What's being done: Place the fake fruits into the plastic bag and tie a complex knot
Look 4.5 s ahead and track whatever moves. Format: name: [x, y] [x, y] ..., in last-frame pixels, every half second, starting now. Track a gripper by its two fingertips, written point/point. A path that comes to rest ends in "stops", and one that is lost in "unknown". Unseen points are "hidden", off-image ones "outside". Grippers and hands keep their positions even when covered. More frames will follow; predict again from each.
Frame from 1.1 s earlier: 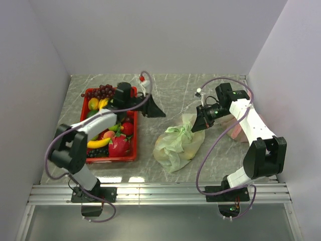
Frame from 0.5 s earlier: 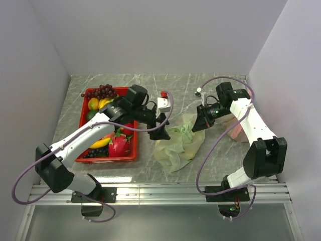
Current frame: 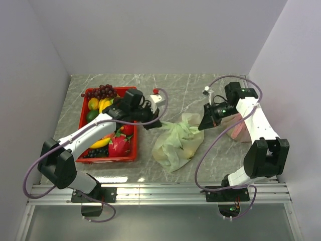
light green plastic bag of fruit: [178, 142] [177, 141] [177, 142] [177, 143] [177, 142] [178, 141] [177, 136] [176, 134] [171, 129] [171, 131]
robot's left gripper: [161, 125]/[161, 125] [148, 122]/[148, 122] [150, 118]/[156, 123] [147, 116]/[155, 125] [148, 119]/[153, 129] [151, 122]/[151, 122] [144, 112]/[144, 112] [136, 114]/[136, 114] [135, 110]/[137, 112] [121, 91]/[135, 96]
robot's right gripper: [199, 129]/[199, 129] [208, 126]/[208, 126] [200, 129]/[205, 125] [194, 136]/[199, 131] [196, 134]/[197, 133] [199, 131]/[199, 131] [211, 124]/[211, 124] [202, 128]/[202, 128] [200, 124]/[200, 124] [198, 118]/[206, 111]

